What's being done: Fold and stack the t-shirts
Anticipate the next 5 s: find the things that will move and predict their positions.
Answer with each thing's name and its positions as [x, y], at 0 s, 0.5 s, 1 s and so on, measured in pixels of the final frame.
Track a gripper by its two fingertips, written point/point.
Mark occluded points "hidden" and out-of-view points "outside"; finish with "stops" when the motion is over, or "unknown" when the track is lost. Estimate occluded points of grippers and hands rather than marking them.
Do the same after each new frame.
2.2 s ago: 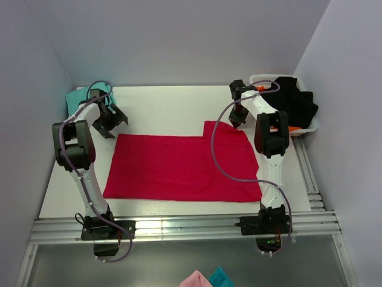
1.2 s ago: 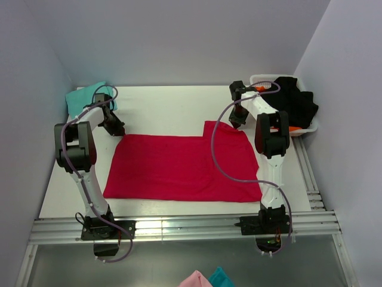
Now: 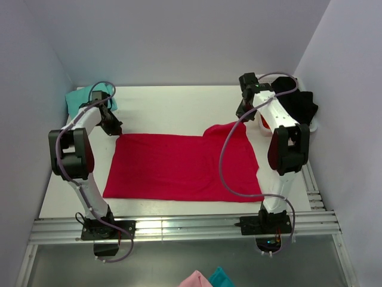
red t-shirt: [186, 166] [184, 169] [185, 175] [185, 177] stops
robot's left gripper: [121, 133]/[121, 133] [118, 142]/[118, 142] [115, 156]/[115, 156] [113, 157]/[113, 157] [110, 167]/[111, 167] [100, 174]/[116, 159] [100, 170]/[116, 155] stops
robot's right gripper: [243, 121]/[243, 121] [249, 138]/[249, 138] [254, 154]/[254, 154] [254, 165]/[254, 165] [254, 176]/[254, 176] [249, 175]/[264, 186] [232, 160]/[237, 163] [218, 168]/[224, 170] [216, 160]/[224, 163] [221, 167]/[229, 169] [225, 169]/[225, 169]

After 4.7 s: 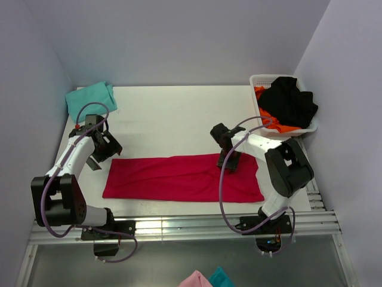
robot's left gripper: [101, 168]/[118, 155] [101, 168]/[118, 155] [102, 167]/[118, 154] [102, 165]/[118, 152] [101, 164]/[118, 152] [100, 164]/[117, 151] [101, 163]/[117, 151] [101, 162]/[118, 149] [103, 157]/[119, 144] [107, 163]/[121, 149] [112, 166]/[125, 153]
robot's right gripper: [223, 171]/[230, 173] [224, 166]/[224, 166] [220, 171]/[220, 171] [212, 178]/[226, 181] [221, 174]/[221, 174] [223, 175]/[223, 175] [228, 187]/[228, 187] [216, 171]/[223, 172] [211, 163]/[228, 166] [217, 163]/[235, 165] [221, 161]/[238, 164]

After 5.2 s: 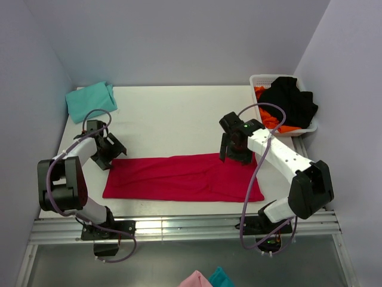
red t-shirt: [186, 178] [186, 178] [186, 177] [182, 173] [176, 169] [175, 169] [172, 165] [154, 140] [150, 136] stops
robot's left gripper: [113, 167]/[125, 154] [111, 161]/[122, 150] [116, 156]/[119, 153] [119, 145]/[119, 145] [107, 141]/[116, 126] [102, 138]/[112, 122] [92, 137]/[104, 121] [88, 136]/[100, 120] [89, 134]/[101, 118] [93, 138]/[104, 122] [94, 142]/[105, 126]
robot's right gripper: [225, 162]/[242, 164] [233, 161]/[249, 164] [238, 160]/[253, 164] [239, 162]/[252, 165] [238, 164]/[252, 168] [233, 174]/[241, 177] [235, 177]/[235, 177] [187, 99]/[196, 105] [191, 97]/[205, 106] [153, 154]/[171, 158] [145, 150]/[163, 155]

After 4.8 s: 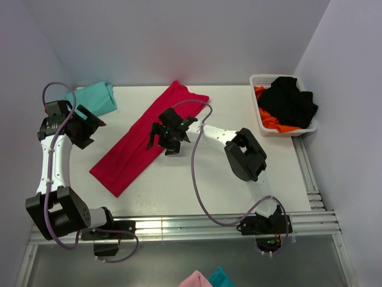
red t-shirt: [150, 136] [153, 137] [169, 143] [178, 146] [178, 146] [178, 146] [181, 146] [184, 146] [186, 146] [186, 145] [187, 140]
robot's left gripper: [93, 140]/[104, 124] [95, 146]/[107, 131] [97, 147]/[108, 132] [107, 152]/[119, 138] [138, 173]/[153, 165] [144, 195]/[158, 188] [161, 195]/[161, 195] [177, 197]/[177, 197] [177, 199]/[177, 199] [177, 199]/[177, 199] [181, 186]/[181, 186]
robot's right gripper: [147, 149]/[165, 154] [145, 148]/[154, 151] [177, 160]/[177, 160] [199, 147]/[212, 153] [191, 178]/[204, 180] [198, 184]/[211, 186] [201, 185]/[214, 188] [200, 198]/[213, 201] [204, 205]/[213, 207] [208, 204]/[208, 204] [210, 188]/[210, 188]

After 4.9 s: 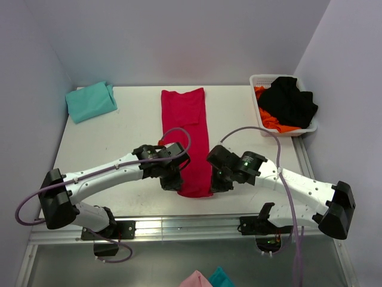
red t-shirt: [187, 141] [186, 130] [185, 127] [185, 126] [185, 126] [185, 126] [185, 126] [185, 126] [186, 137] [187, 146] [184, 147]
robot's left gripper: [180, 189]/[180, 189] [174, 153]/[174, 153] [172, 133]/[173, 133] [153, 117]/[168, 107] [146, 141]/[163, 131] [155, 162]/[172, 153] [163, 160]/[179, 152] [171, 157]/[171, 157] [164, 158]/[164, 158] [165, 146]/[165, 146] [154, 133]/[168, 125]
robot's right gripper: [211, 191]/[211, 191] [209, 156]/[209, 156] [203, 135]/[203, 135] [199, 112]/[215, 118] [207, 138]/[224, 145] [201, 156]/[217, 161] [200, 154]/[211, 158] [205, 156]/[205, 156] [211, 158]/[211, 158] [214, 155]/[214, 155] [204, 133]/[211, 135]

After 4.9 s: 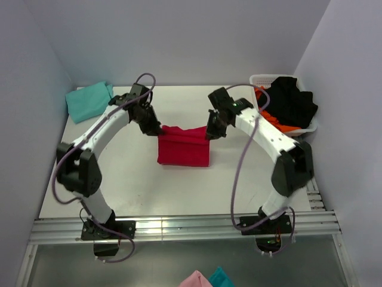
red t-shirt: [184, 147] [186, 145] [186, 145] [186, 145] [186, 145] [182, 143] [160, 127] [126, 102] [89, 101] [92, 107] [92, 108]
robot's left gripper: [160, 135]/[163, 133] [140, 123]/[156, 113] [145, 158]/[159, 149] [154, 147]/[165, 138] [162, 144]/[173, 137] [168, 144]/[168, 144] [146, 123]/[146, 123] [119, 92]/[119, 92] [69, 94]/[70, 93] [63, 102]/[74, 88] [78, 110]/[94, 96]
robot's right gripper: [207, 139]/[208, 139] [209, 123]/[226, 129] [217, 147]/[235, 153] [220, 152]/[237, 157] [220, 152]/[237, 158] [221, 154]/[237, 159] [221, 153]/[237, 159] [225, 162]/[240, 168] [227, 169]/[243, 174] [226, 165]/[242, 170] [224, 149]/[240, 153]

